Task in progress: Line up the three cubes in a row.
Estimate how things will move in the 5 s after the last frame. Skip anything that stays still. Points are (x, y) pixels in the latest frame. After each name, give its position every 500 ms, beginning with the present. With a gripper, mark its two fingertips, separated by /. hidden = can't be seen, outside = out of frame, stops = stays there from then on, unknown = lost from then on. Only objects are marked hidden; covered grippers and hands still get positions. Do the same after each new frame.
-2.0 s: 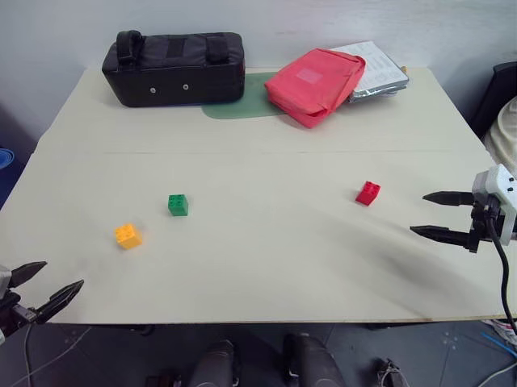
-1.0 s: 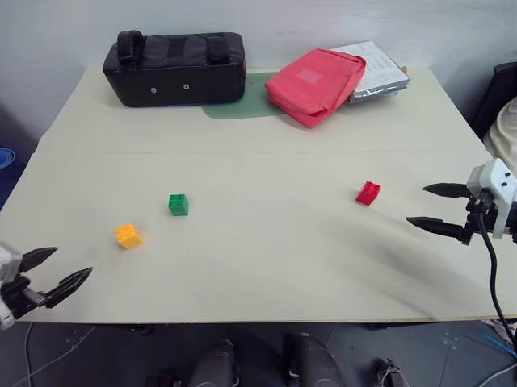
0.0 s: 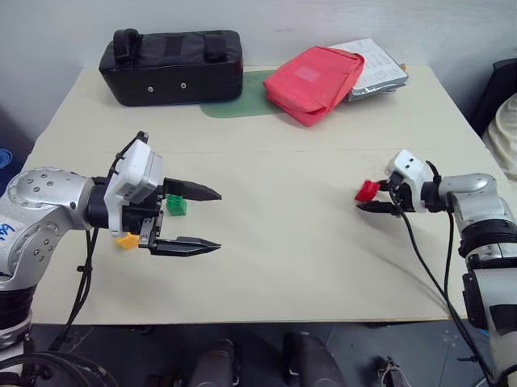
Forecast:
red toy block: (367, 191) (354, 214) (333, 278) (327, 280) (325, 280) (329, 281) (328, 281) (330, 280) (333, 280) stops
green toy block: (177, 205) (179, 205) hidden hidden (179, 204) (183, 203) (179, 204) (183, 202) (189, 202) (244, 251) (265, 273)
yellow toy block: (128, 236) (128, 236) hidden (133, 234) (130, 235) (133, 233) (130, 235) (132, 232) (135, 231) hidden (142, 227)
left gripper: (222, 198)/(221, 246) (229, 210)/(223, 260) (242, 238)/(227, 289) (243, 236)/(229, 287) (187, 228)/(194, 268) (123, 224)/(142, 258) (162, 184)/(169, 217) (185, 190)/(187, 216) (191, 194)/(195, 212) (246, 241)/(248, 264) (267, 266)/(269, 285)
right gripper: (368, 185)/(356, 206) (351, 206)/(349, 225) (328, 268)/(330, 290) (322, 267)/(325, 290) (324, 225)/(330, 267) (323, 205)/(328, 251) (317, 200)/(318, 247) (327, 197)/(322, 244) (332, 205)/(327, 251) (333, 249)/(337, 299) (343, 264)/(350, 315)

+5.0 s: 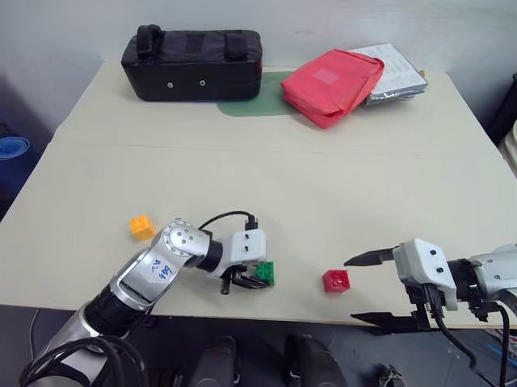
green toy block: (265, 273) (274, 277) stops
yellow toy block: (142, 227) (142, 227) (140, 229) (137, 231) (137, 231) (133, 233) (139, 233) (149, 233) (185, 254) (212, 272) (213, 270)
left gripper: (267, 266)/(269, 285) (275, 269)/(276, 287) (255, 252)/(258, 279) (229, 230)/(236, 267) (108, 242)/(129, 273) (103, 211)/(121, 242) (132, 218)/(143, 242) (158, 227)/(162, 244) (195, 248)/(194, 267) (224, 266)/(220, 286) (226, 262)/(221, 286)
right gripper: (343, 264)/(350, 315) (351, 263)/(356, 313) (349, 246)/(351, 294) (345, 225)/(347, 271) (326, 209)/(330, 253) (329, 210)/(330, 253) (331, 212)/(330, 256) (333, 212)/(330, 256) (333, 225)/(332, 271) (333, 239)/(334, 287) (332, 237)/(334, 285)

